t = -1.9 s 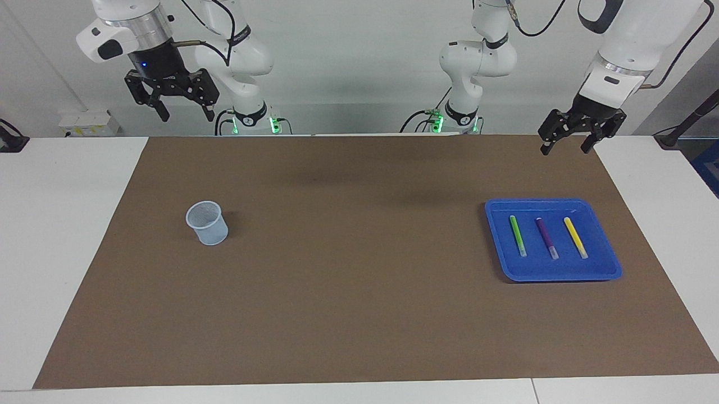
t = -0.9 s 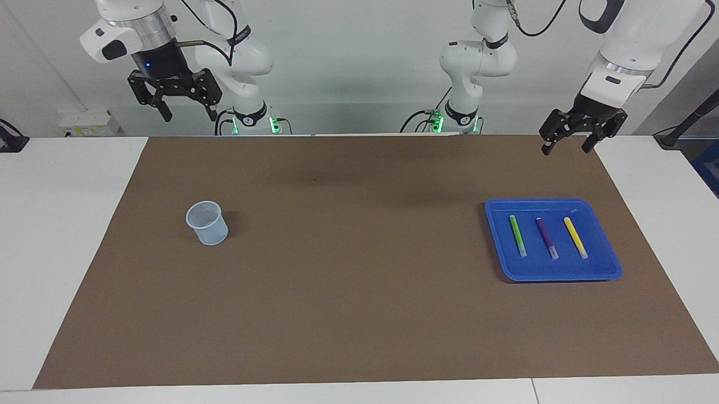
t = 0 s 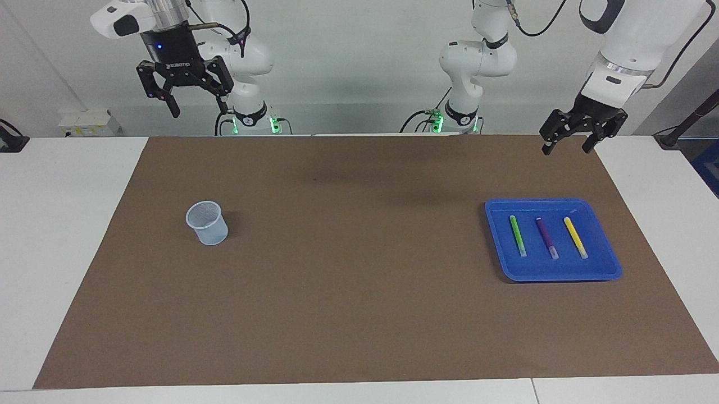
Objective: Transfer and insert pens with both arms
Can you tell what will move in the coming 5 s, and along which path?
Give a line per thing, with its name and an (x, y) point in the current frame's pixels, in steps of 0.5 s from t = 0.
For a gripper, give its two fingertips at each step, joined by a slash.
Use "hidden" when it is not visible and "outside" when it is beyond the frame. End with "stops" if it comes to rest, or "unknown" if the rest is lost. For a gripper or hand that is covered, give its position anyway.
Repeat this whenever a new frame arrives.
robot's left gripper: (548, 151)/(585, 149) (550, 152)/(587, 149) (544, 163)/(580, 160) (531, 180)/(564, 177) (521, 201)/(552, 198) (519, 218)/(549, 215) (512, 236)/(541, 233) (509, 241)/(530, 239) (519, 242)/(525, 241) stops
robot's right gripper: (179, 114)/(223, 112) (181, 129)/(225, 124) (199, 159)/(238, 158) (237, 199)/(266, 201) (288, 203)/(313, 208) (306, 197)/(331, 203) (303, 205)/(328, 211) (306, 204)/(330, 211) (308, 204)/(332, 211) (327, 197)/(352, 202) (343, 188)/(370, 192)

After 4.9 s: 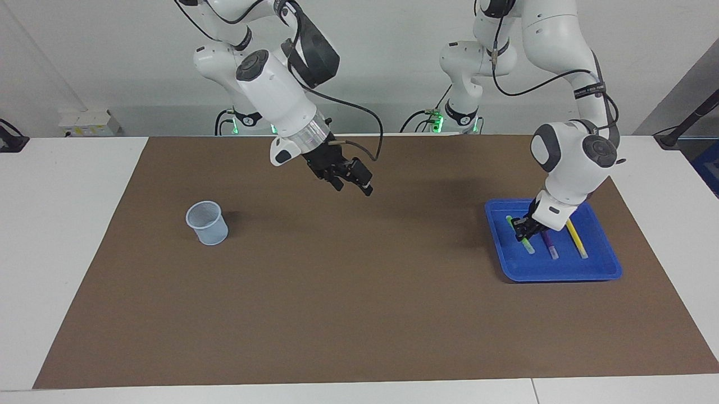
green pen: (520, 235) (526, 222) (524, 223) (521, 219) (490, 192) (461, 178) (454, 175) (448, 173) stops
robot's left gripper: (519, 240)/(524, 239) (526, 228)/(531, 226) (526, 229)/(529, 225) (523, 219)/(522, 214) (498, 197)/(495, 192) (467, 183)/(464, 177) (459, 180)/(456, 174) stops
robot's right gripper: (343, 188)/(370, 192) (342, 187)/(368, 191) (342, 185)/(369, 188) (369, 177)/(392, 176) (400, 175)/(420, 170) (414, 162)/(434, 154) (422, 170)/(441, 163) (431, 168)/(449, 162) (429, 173)/(445, 168) stops

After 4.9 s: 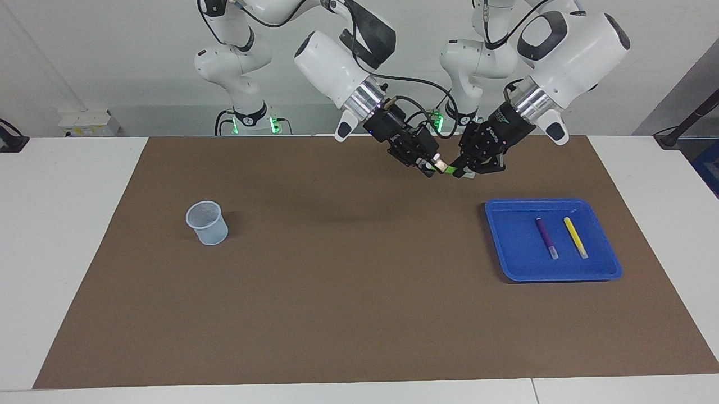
green pen: (449, 171) (449, 170) (449, 169) (449, 169) (451, 169) (450, 170) (445, 172) (430, 178) (345, 204) (262, 204) (222, 206)
robot's left gripper: (457, 176)/(454, 170) (457, 175)/(454, 170) (455, 174)/(452, 169) (457, 174)/(454, 169) (458, 174)/(455, 168) (457, 174)/(454, 169) (457, 179)/(446, 157) (458, 178)/(449, 156) (485, 173)/(490, 157) (525, 175)/(540, 167) (535, 196)/(556, 191)
robot's right gripper: (434, 173)/(445, 169) (436, 173)/(445, 170) (438, 170)/(450, 166) (442, 169)/(450, 167) (442, 171)/(447, 169) (441, 172)/(446, 170) (435, 177)/(440, 175) (414, 189)/(419, 187) (334, 212)/(341, 210) (255, 210)/(262, 207) (215, 213)/(223, 210)

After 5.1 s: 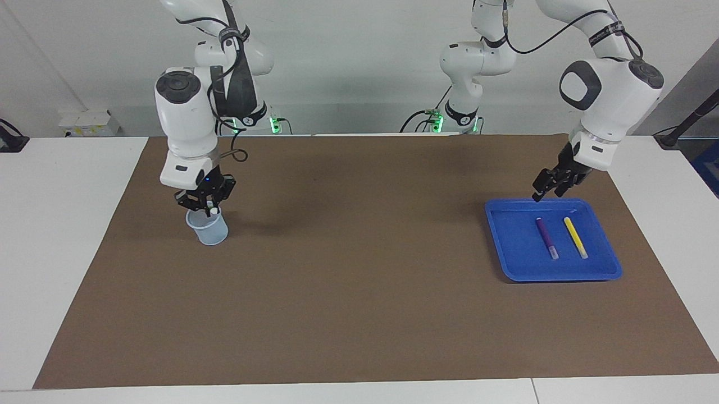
green pen: (210, 206) (196, 215) (205, 221) stops
purple pen: (547, 238) (547, 238) (547, 238) (547, 238) (547, 238) (548, 238) (548, 237) (547, 230) (542, 219) (525, 198) (505, 189)
robot's left gripper: (540, 203)/(561, 198) (543, 225)/(565, 220) (548, 242)/(571, 239) (551, 248)/(573, 245) (549, 252)/(569, 249) (554, 254)/(563, 253) (555, 254)/(560, 253) (553, 248)/(558, 247) (552, 238)/(556, 237) (542, 215)/(544, 211) (521, 198)/(519, 193)
robot's right gripper: (201, 217)/(209, 214) (197, 222)/(205, 220) (205, 224)/(212, 222) (192, 222)/(220, 214) (209, 218)/(246, 209) (220, 216)/(255, 209) (240, 211)/(274, 204) (310, 189)/(336, 187) (335, 185)/(358, 185) (360, 193)/(381, 193) (386, 189)/(403, 189)

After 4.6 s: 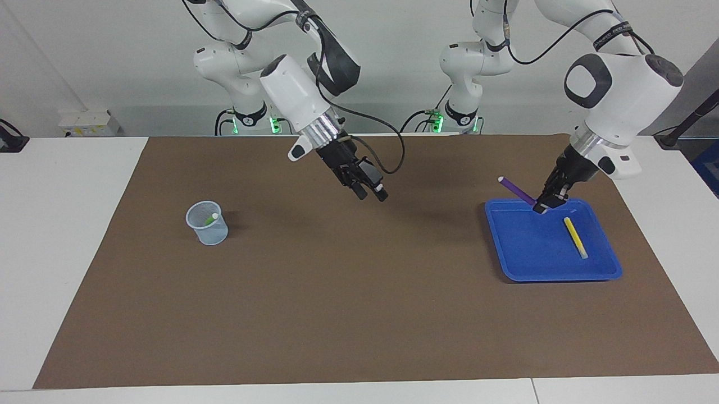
purple pen: (522, 195) (502, 188) (476, 183) (465, 177) (460, 170) (455, 167) (454, 167) (453, 167) (452, 167) (427, 178) (393, 194)
robot's left gripper: (540, 212)/(541, 208) (517, 197)/(515, 193) (491, 190)/(487, 185) (478, 182)/(474, 177) (473, 175)/(469, 170) (467, 174)/(464, 169) (467, 173)/(463, 168) (468, 173)/(464, 168) (470, 175)/(462, 165) (480, 174)/(459, 149) (480, 171)/(480, 148)
robot's right gripper: (364, 196)/(384, 197) (389, 186)/(407, 186) (412, 167)/(433, 163) (422, 155)/(444, 146) (430, 162)/(452, 152) (432, 165)/(452, 154) (435, 168)/(449, 161) (437, 173)/(442, 170) (437, 173)/(442, 170) (426, 183)/(431, 180) (376, 205)/(383, 203)

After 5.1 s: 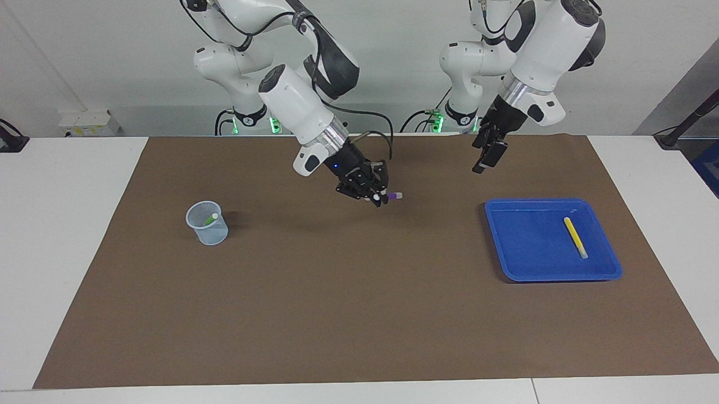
purple pen: (388, 196) (274, 209) (216, 204) (210, 209) (207, 217) stops
robot's left gripper: (486, 171)/(488, 149) (515, 168)/(531, 155) (534, 180)/(556, 173) (551, 202)/(577, 197) (559, 219)/(587, 216) (567, 236)/(593, 235) (573, 241)/(601, 240) (571, 244)/(597, 242) (572, 248)/(591, 247) (580, 249)/(586, 248) (576, 246)/(582, 245)
robot's right gripper: (365, 209)/(371, 206) (276, 219)/(283, 216) (215, 212)/(222, 208) (212, 218)/(218, 215) (206, 224)/(222, 216) (193, 225)/(226, 210) (211, 222)/(245, 210) (224, 219)/(258, 209) (243, 217)/(277, 208) (271, 211)/(303, 203) (311, 198)/(340, 194)

